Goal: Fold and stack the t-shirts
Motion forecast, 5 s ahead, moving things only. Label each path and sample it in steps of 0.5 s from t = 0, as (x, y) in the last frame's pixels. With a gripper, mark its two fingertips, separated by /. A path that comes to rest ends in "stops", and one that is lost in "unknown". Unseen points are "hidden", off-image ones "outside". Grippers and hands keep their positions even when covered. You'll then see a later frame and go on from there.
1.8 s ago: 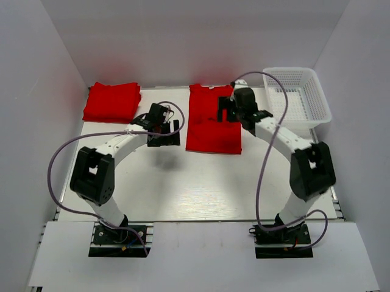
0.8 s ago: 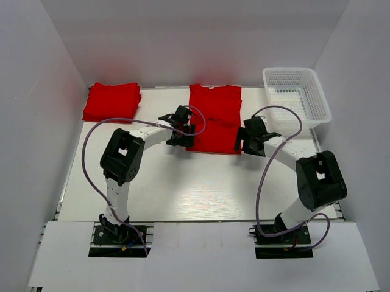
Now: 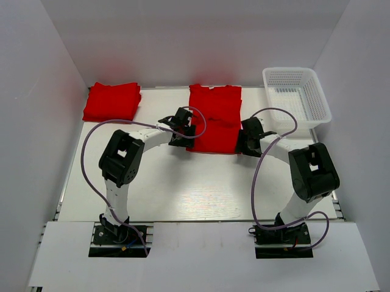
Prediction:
red t-shirt: (214, 120) (214, 121) (213, 134) (215, 134) (215, 133) (213, 131) (213, 131) (209, 135) (209, 134) (208, 132) (208, 129)
robot's left gripper: (179, 146)/(192, 147) (191, 147)/(191, 147) (185, 166)/(185, 166) (190, 151)/(190, 151) (188, 127)/(188, 127) (185, 117)/(185, 117) (182, 131)/(182, 131) (179, 134)/(179, 134) (182, 121)/(182, 121) (183, 113)/(183, 113) (186, 107)/(186, 107)
robot's right gripper: (238, 152)/(251, 154) (236, 150)/(236, 150) (244, 166)/(244, 166) (250, 164)/(250, 164) (249, 135)/(249, 135) (246, 121)/(246, 121) (246, 129)/(246, 129) (242, 141)/(242, 141) (241, 130)/(241, 130) (240, 124)/(240, 124) (240, 118)/(240, 118)

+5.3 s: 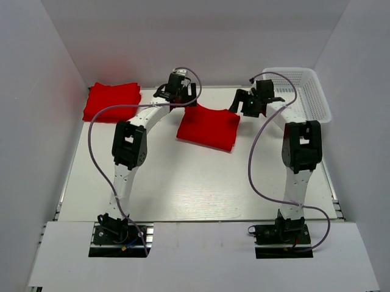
red t-shirt: (208, 128) (208, 128) (207, 131) (207, 144) (207, 157) (206, 157) (207, 155) (202, 152) (184, 131) (167, 113) (155, 103)
robot's left gripper: (178, 103)/(195, 103) (179, 102)/(196, 104) (187, 128)/(200, 130) (182, 160)/(196, 161) (168, 151)/(186, 151) (171, 156)/(187, 157) (185, 153)/(186, 154) (184, 149)/(184, 149) (168, 115)/(169, 115) (149, 97)/(149, 97) (142, 82)/(142, 82)
robot's right gripper: (229, 111)/(243, 114) (229, 107)/(244, 108) (219, 127)/(231, 128) (217, 153)/(230, 152) (221, 150)/(235, 148) (226, 146)/(241, 144) (229, 145)/(245, 143) (232, 146)/(250, 144) (238, 142)/(256, 142) (241, 141)/(259, 142) (238, 141)/(256, 141)

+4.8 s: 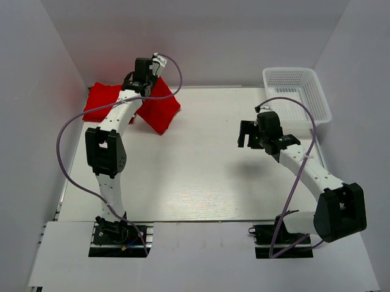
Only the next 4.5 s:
red t-shirt: (158, 106) (149, 100) (136, 96) (127, 84) (119, 83) (118, 90) (116, 92) (114, 95) stops
robot's left gripper: (143, 85)/(144, 85) (137, 80)/(138, 80) (122, 77)/(122, 77) (111, 68)/(112, 68) (98, 68)/(98, 68) (97, 78)/(98, 78) (91, 83)/(92, 83) (76, 82)/(96, 84) (88, 87)/(107, 88) (135, 115)/(154, 113)
robot's right gripper: (239, 141)/(258, 141) (235, 139)/(253, 139) (230, 135)/(247, 135) (227, 133)/(244, 134) (225, 130)/(242, 131) (224, 129)/(240, 130) (222, 129)/(239, 130) (222, 131)/(238, 133) (223, 134)/(239, 135) (230, 147)/(246, 149)

